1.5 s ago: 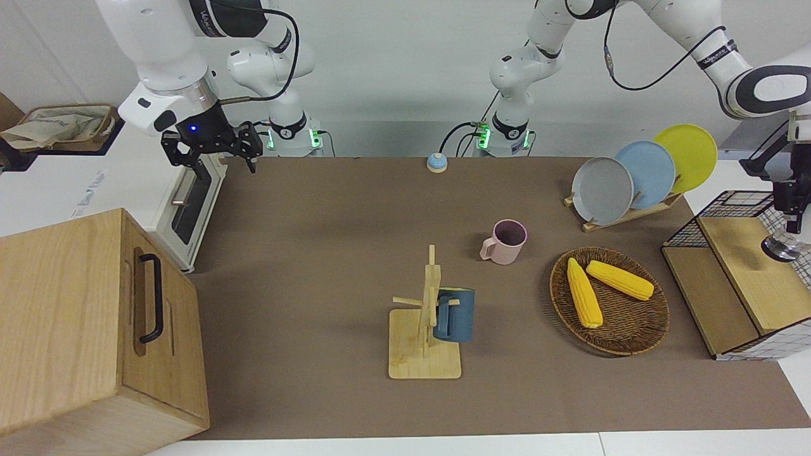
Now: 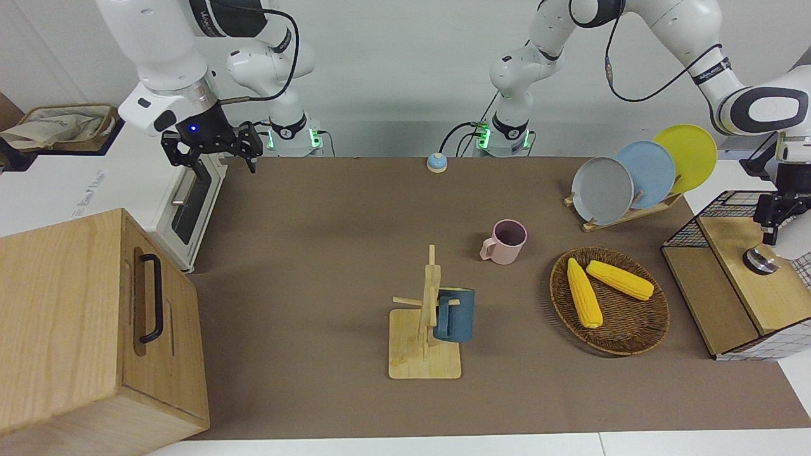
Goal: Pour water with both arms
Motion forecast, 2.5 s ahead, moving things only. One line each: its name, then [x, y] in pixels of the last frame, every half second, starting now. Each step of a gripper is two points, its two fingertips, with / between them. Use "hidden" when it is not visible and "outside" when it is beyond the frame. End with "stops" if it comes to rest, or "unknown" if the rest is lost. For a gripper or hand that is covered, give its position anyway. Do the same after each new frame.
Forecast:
right gripper: [769, 244]/[808, 242] [761, 230]/[803, 228] [754, 216]/[797, 215] [738, 196]/[780, 199] [720, 176]/[761, 183] [711, 165]/[751, 175]

